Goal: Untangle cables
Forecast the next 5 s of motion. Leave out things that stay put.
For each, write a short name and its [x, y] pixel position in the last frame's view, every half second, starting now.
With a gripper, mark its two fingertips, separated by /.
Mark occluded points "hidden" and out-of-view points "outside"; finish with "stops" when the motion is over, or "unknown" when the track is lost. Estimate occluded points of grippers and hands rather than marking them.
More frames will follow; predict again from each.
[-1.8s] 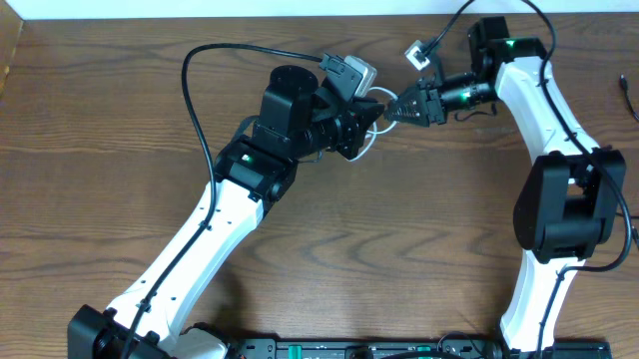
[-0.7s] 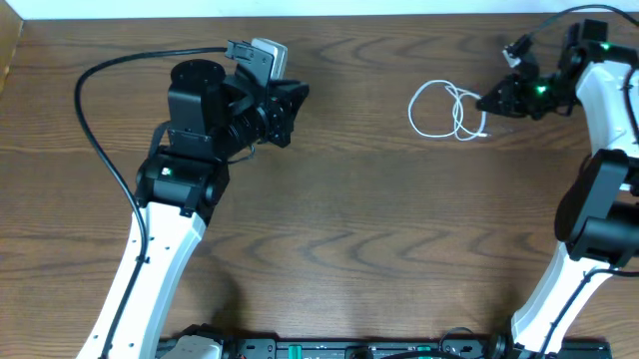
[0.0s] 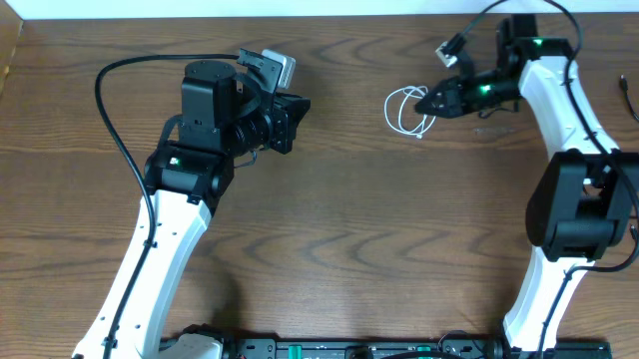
white cable: [411, 111] [413, 111] [415, 112] [411, 110] [406, 100] [438, 108] [424, 124] [468, 134] [447, 88] [556, 88] [529, 92]
left gripper: [310, 101]/[310, 105] [310, 107]/[309, 111] [310, 113]/[309, 117] [313, 122]/[312, 126] [325, 139]/[324, 143] [352, 150]/[351, 154] [367, 155]/[367, 159] [370, 156]/[369, 160] [375, 162]/[374, 166] stops
right gripper: [415, 109]/[414, 105] [423, 109]/[421, 93] [431, 109]/[427, 82] [425, 114]/[420, 93] [421, 97]/[419, 87] [451, 79]/[450, 75] [448, 93]/[447, 89] [459, 101]/[459, 97] [489, 62]/[489, 58] [537, 55]/[537, 51] [566, 43]/[566, 39]

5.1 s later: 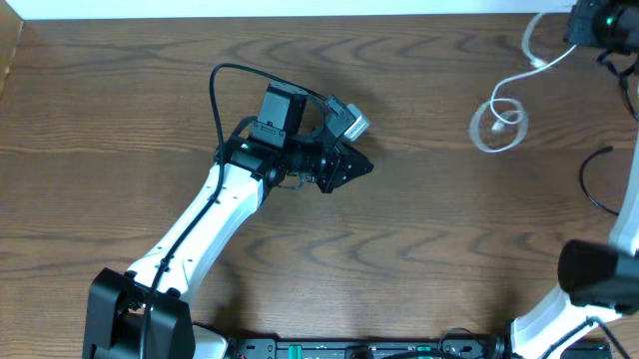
white cable: [515, 93] [562, 99] [577, 108] [580, 109] [580, 109] [578, 110] [577, 110] [576, 110] [577, 109] [574, 108] [575, 91]
left gripper: [373, 165]/[372, 169] [372, 170]/[371, 174] [400, 191]/[399, 195] [418, 195]/[417, 199] stops
right gripper: [571, 40]/[571, 36] outside outside outside [621, 94]/[603, 76] [593, 114]/[582, 94] [590, 119]/[571, 100] [591, 120]/[568, 102] [595, 119]/[575, 102] [590, 103]/[581, 94] [602, 68]/[599, 64]

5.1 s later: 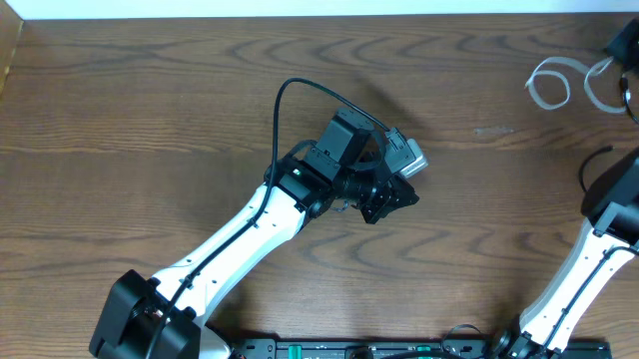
white cable: [576, 84] hidden [626, 110] [622, 109] stops
left gripper: [419, 196]/[418, 200] [419, 196]/[418, 200] [419, 196]/[418, 200] [414, 189]/[421, 203] [411, 185]/[421, 203] [370, 168]/[384, 186] [303, 141]/[323, 157] [235, 113]/[262, 128] [207, 129]/[247, 140] [195, 153]/[248, 162] [195, 173]/[253, 182]
right gripper: [610, 56]/[607, 52] outside outside outside outside outside outside [476, 90]/[481, 52] [480, 125]/[512, 102] [481, 164]/[534, 153] [477, 196]/[532, 185]

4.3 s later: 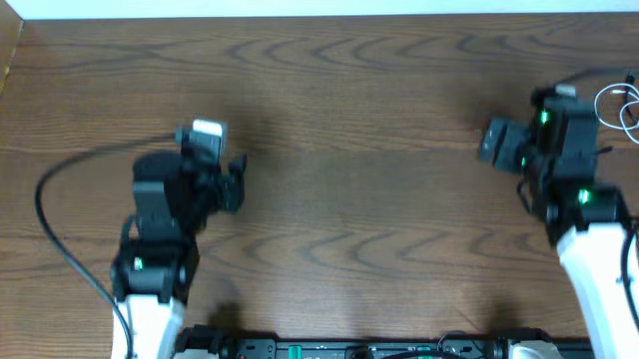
left gripper: [196, 146]/[246, 155] [195, 165]/[251, 174] [194, 184]/[256, 194] [194, 199]/[261, 209] [194, 199]/[261, 209] [194, 199]/[261, 209] [194, 199]/[261, 209] [193, 203]/[259, 212] [193, 213]/[257, 220] [195, 221]/[256, 229] [196, 229]/[255, 238]
right gripper: [482, 152]/[535, 140] [478, 184]/[533, 172] [474, 216]/[531, 205] [471, 242]/[529, 232] [471, 246]/[529, 236] [471, 250]/[529, 241] stops

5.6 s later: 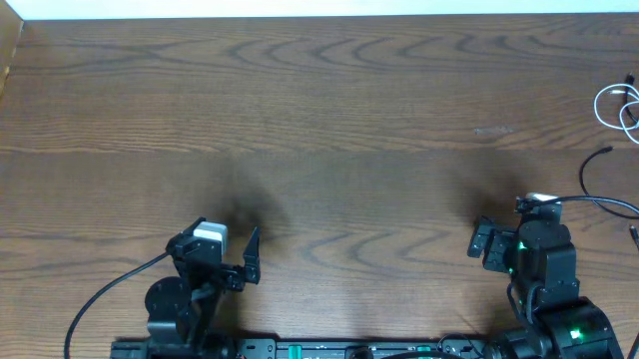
left gripper: [203, 217]/[258, 226] [205, 200]/[259, 209] [196, 199]/[251, 205] [188, 197]/[244, 200] stops
right gripper: [471, 251]/[529, 242] [471, 251]/[529, 242] [471, 251]/[529, 242] [471, 251]/[529, 242] [471, 251]/[529, 242] [471, 251]/[529, 242] [471, 251]/[529, 242] [471, 251]/[529, 242] [471, 251]/[529, 242] [471, 251]/[529, 242] [487, 227]/[549, 225]

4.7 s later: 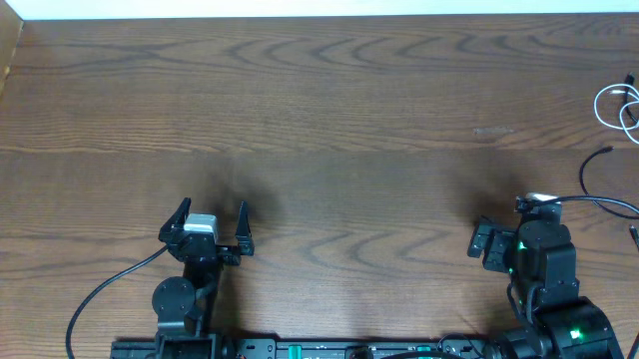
right gripper: [471, 251]/[529, 242] [497, 211]/[562, 214] [507, 193]/[574, 202] [498, 198]/[560, 204] [492, 196]/[553, 201] [487, 196]/[549, 199] stops

